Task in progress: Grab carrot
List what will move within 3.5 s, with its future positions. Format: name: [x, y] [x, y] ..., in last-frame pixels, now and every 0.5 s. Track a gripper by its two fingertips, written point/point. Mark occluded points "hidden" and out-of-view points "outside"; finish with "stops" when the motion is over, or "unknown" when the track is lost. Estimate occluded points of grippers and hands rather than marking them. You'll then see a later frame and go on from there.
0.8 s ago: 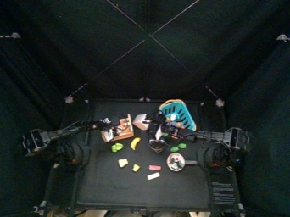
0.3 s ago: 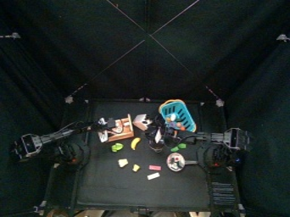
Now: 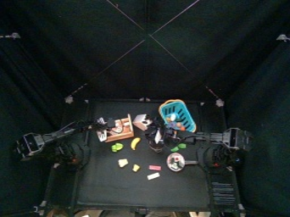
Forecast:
wooden crate: [117, 129] [115, 129] [113, 131] stops
left gripper: [112, 134]/[111, 130] [116, 133]/[115, 130] [118, 135]/[117, 131] [120, 134]/[119, 131] [121, 134]/[120, 130] [116, 133]/[115, 130] [113, 133]/[111, 130] [116, 135]/[115, 132]

